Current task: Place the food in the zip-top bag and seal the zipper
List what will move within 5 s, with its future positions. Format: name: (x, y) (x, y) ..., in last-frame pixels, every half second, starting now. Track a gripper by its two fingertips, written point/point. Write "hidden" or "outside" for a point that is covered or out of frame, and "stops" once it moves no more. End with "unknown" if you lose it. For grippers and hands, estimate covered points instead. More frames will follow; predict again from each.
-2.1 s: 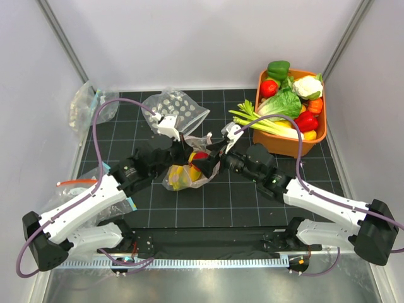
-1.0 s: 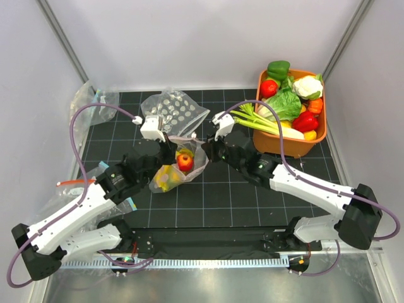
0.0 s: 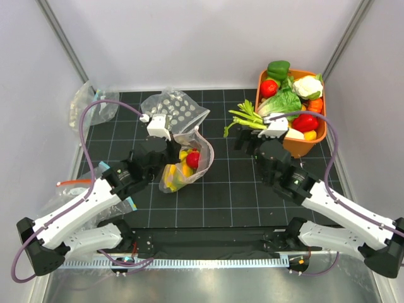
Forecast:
clear zip-top bag with pink zipper: (186, 161) (187, 162) (187, 163) (187, 163) (187, 163) (187, 163) (187, 163) (188, 164) (189, 165) (191, 169) (184, 174)
red apple: (194, 160) (195, 162) (196, 163) (196, 163) (196, 163) (196, 163) (196, 164) (197, 164) (199, 166) (200, 170) hidden
green lettuce head: (280, 105) (280, 105) (280, 104) (280, 106) (280, 105) (283, 96) (271, 97) (243, 122) (236, 134) (222, 146) (201, 152)
robot's left gripper: (180, 145)/(180, 145) (182, 146)/(182, 146) (184, 146)/(184, 146) (184, 146)/(184, 146) (184, 146)/(184, 146) (185, 146)/(185, 146) (186, 147)/(186, 147) (187, 147)/(187, 147) (190, 148)/(191, 148) (200, 153)/(200, 154) (196, 156)/(196, 156)
robot's right gripper: (239, 129)/(264, 130) (281, 114)/(304, 126) (278, 108)/(294, 123) (276, 97)/(289, 114) (286, 107)/(287, 110) (297, 94)/(298, 97) (274, 92)/(276, 95) (247, 125)/(249, 126) (240, 140)/(242, 139) (231, 145)/(233, 143) (207, 159)/(209, 157)

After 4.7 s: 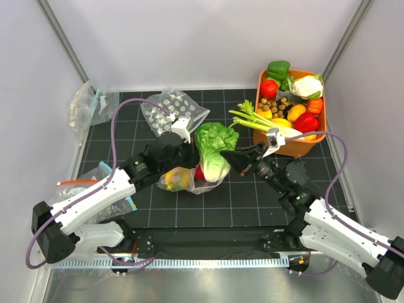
clear zip-top bag with pink zipper: (191, 171) (181, 175) (170, 177) (169, 172) (178, 159) (189, 153) (186, 165) (181, 161) (173, 162) stops
red apple: (201, 172) hidden hidden hidden hidden hidden (195, 178) (196, 164) (186, 165) (185, 167) (185, 170)
green lettuce head: (215, 150) (193, 154) (178, 154) (176, 157) (182, 157) (191, 155) (187, 161) (181, 155) (174, 156) stops
yellow banana bunch: (178, 178) (172, 180) (163, 181) (161, 176) (174, 155) (194, 142) (190, 158) (189, 155) (174, 159) stops
robot's left gripper: (203, 155)/(203, 155) (184, 155)/(184, 155) (169, 155)/(170, 155) (162, 151)/(163, 151) (186, 137)/(186, 137) (197, 141)/(197, 141) (199, 142)/(199, 142) (179, 135)/(179, 135) (170, 136)/(170, 136) stops
robot's right gripper: (222, 151)/(223, 149) (196, 159)/(199, 156) (183, 157)/(186, 154) (176, 171)/(178, 168) (182, 171)/(183, 168) (183, 159)/(184, 157) (185, 174)/(190, 165) (188, 174)/(195, 161) (193, 160)/(197, 157) (188, 165)/(193, 162) (183, 165)/(188, 162)

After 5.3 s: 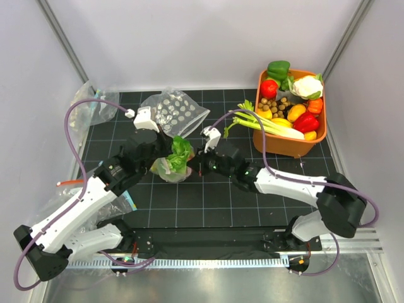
clear zip-top bag with pink zipper: (172, 162) (190, 157) (196, 156) (177, 165) (181, 163) (184, 165) (187, 166) (187, 168) (190, 166) (191, 164) (195, 162)
red apple: (185, 170) hidden hidden hidden (167, 172) hidden (174, 169) (172, 172) (173, 171) (173, 170) hidden
green lettuce head: (175, 158) (192, 150) (195, 151) (180, 165) (188, 161) (189, 164) (195, 169) (195, 171) (197, 168) (197, 164) (201, 160)
yellow banana bunch: (172, 161) (186, 173) (195, 174) (165, 174) (170, 173) (170, 169) (176, 174) (178, 176) (178, 176) (177, 175) (184, 176)
robot's left gripper: (171, 138)/(171, 138) (169, 136)/(169, 136) (171, 136)/(171, 136) (176, 137)/(176, 137) (176, 137)/(176, 137) (186, 141)/(186, 141) (192, 145)/(192, 145) (184, 148)/(184, 148) (190, 144)/(190, 144) (187, 141)/(187, 141) (186, 142)/(187, 142)
robot's right gripper: (188, 163)/(188, 163) (215, 145)/(215, 144) (225, 140)/(226, 140) (216, 147)/(219, 145) (191, 169)/(191, 169) (188, 158)/(188, 158) (190, 153)/(191, 152) (181, 150)/(181, 150) (195, 150)/(200, 147) (206, 152)/(218, 148) (214, 150)/(214, 150)

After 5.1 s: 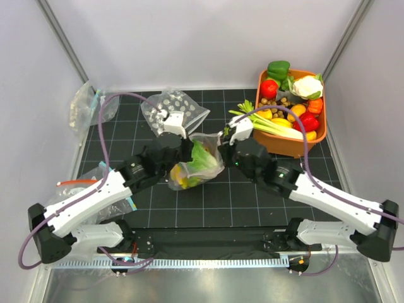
clear zip-top bag with pink zipper: (196, 162) (215, 161) (217, 161) (212, 163) (208, 166) (211, 165) (213, 167) (216, 172) (216, 179) (212, 187) (214, 189)
green lettuce head: (201, 159) (215, 161) (218, 160) (214, 164) (210, 167) (210, 165) (214, 166) (215, 172) (215, 179) (214, 185) (216, 189)
yellow banana bunch: (185, 177) (207, 177) (209, 175) (204, 178) (201, 183) (200, 182) (200, 181) (205, 185) (206, 192) (200, 199) (202, 201)
robot's left gripper: (193, 144)/(194, 144) (208, 153)/(228, 163) (180, 133)/(194, 135) (215, 156)/(215, 156) (212, 153)/(212, 153) (205, 148)/(206, 148) (204, 148)/(205, 148) (197, 147)/(202, 147) (177, 142)/(196, 149) (193, 147)/(208, 157) (211, 156)/(211, 156)
robot's right gripper: (220, 146)/(220, 146) (230, 141)/(230, 141) (228, 143)/(229, 143) (214, 145)/(214, 145) (214, 146)/(214, 146) (215, 143)/(225, 140) (222, 143)/(224, 142) (220, 146)/(220, 146) (214, 158)/(214, 158) (212, 165)/(212, 164) (214, 167)/(214, 167)

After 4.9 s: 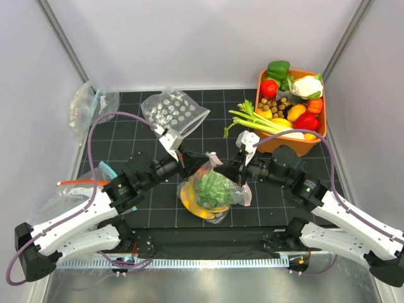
clear zip-top bag with pink zipper: (213, 190) (217, 186) (213, 183) (214, 185) (211, 188) (207, 193) (207, 193) (207, 194) (207, 194) (204, 194) (205, 196)
red apple: (203, 174) (206, 172) (205, 172) hidden hidden (194, 187) (194, 188) (194, 188) (194, 189) (189, 193) (187, 195)
yellow banana bunch: (200, 202) (206, 198) (202, 196) (204, 195) (203, 202) (201, 212) (201, 212) (201, 212) (201, 212) (198, 214) (197, 214)
robot's left gripper: (208, 156)/(209, 157) (209, 157)/(209, 157) (203, 151)/(203, 151) (191, 145)/(192, 145) (181, 140)/(196, 144) (189, 146)/(203, 157) (201, 155)/(210, 165) (205, 160)/(210, 169) (207, 165)/(208, 165) (198, 162)/(199, 163) (195, 162)/(196, 163)
robot's right gripper: (214, 167)/(214, 167) (213, 165)/(214, 164) (218, 156)/(218, 156) (211, 154)/(212, 154) (205, 167)/(205, 167) (211, 174)/(211, 174) (210, 177)/(211, 177) (211, 177)/(211, 176) (211, 177)/(211, 176) (210, 182)/(211, 171) (205, 188)/(211, 161)

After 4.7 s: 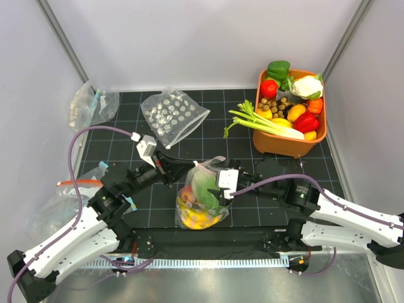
clear zip-top bag with pink zipper: (203, 194) (206, 197) (209, 197) (211, 199) (212, 199) (212, 198) (212, 198) (212, 198) (213, 199) (211, 197) (208, 195)
red apple: (187, 195) (187, 194) (189, 194) (192, 193) (193, 192) (193, 191) (193, 192) (193, 194) (193, 194) (190, 192) (190, 185)
green lettuce head: (208, 191) (213, 193) (214, 194) (218, 196) (219, 196) (219, 195) (219, 195) (218, 195) (219, 196) (216, 195) (211, 193)
yellow banana bunch: (197, 215) (196, 214) (197, 215) (198, 214) (199, 214) (199, 213) (199, 214) (199, 215) (199, 215) (196, 213) (190, 206)
robot's left gripper: (194, 161)/(194, 162) (197, 164)/(198, 165) (198, 167)/(199, 168) (196, 162)/(201, 174) (201, 164)/(206, 174) (206, 171)/(206, 171) (206, 171)/(206, 171) (207, 173)/(207, 173) (207, 175)/(207, 175) (202, 171)/(202, 171) (194, 162)/(194, 162)
robot's right gripper: (208, 189)/(211, 165) (199, 183)/(205, 155) (200, 174)/(202, 159) (205, 174)/(205, 173) (207, 173)/(207, 173) (208, 171)/(208, 171) (207, 175)/(208, 165) (206, 176)/(207, 162) (204, 173)/(206, 163) (204, 169)/(204, 168) (204, 168)/(204, 166)

